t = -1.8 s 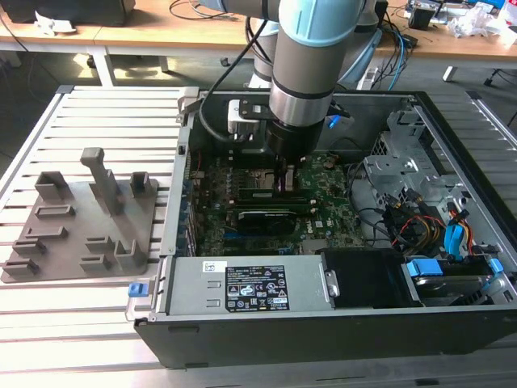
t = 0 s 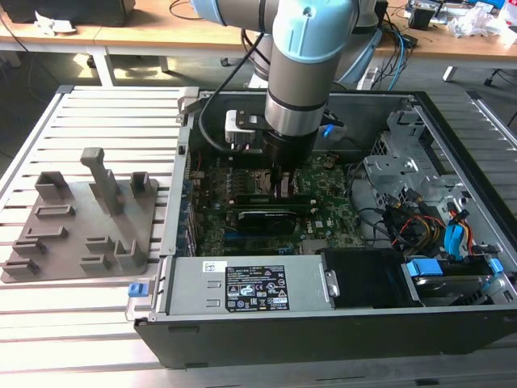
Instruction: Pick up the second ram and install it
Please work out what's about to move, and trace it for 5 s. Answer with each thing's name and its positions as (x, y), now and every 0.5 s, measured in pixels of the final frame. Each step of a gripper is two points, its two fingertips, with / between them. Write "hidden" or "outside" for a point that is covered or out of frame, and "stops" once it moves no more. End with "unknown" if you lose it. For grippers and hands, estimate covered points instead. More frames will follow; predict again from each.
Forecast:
gripper: (274, 204)/(274, 206) (274, 205)/(274, 207) (274, 193)/(274, 199) (275, 192)/(275, 192) (274, 192)/(275, 192) (297, 193)/(297, 193) (302, 201)/(302, 201) (297, 197)/(297, 198) (277, 198)/(277, 198) (255, 199)/(255, 199) (253, 201)/(253, 202)

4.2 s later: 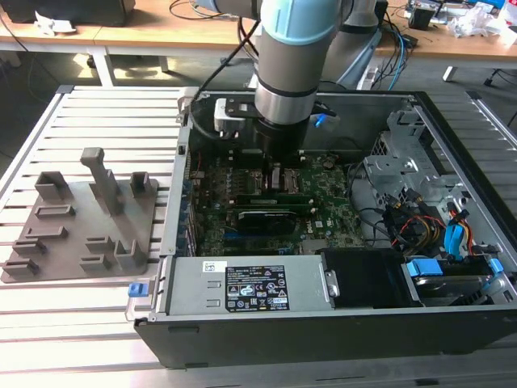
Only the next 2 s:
gripper: (265, 198)/(265, 199) (253, 200)/(253, 200) (253, 202)/(253, 202) (257, 199)/(257, 199) (273, 198)/(274, 199)

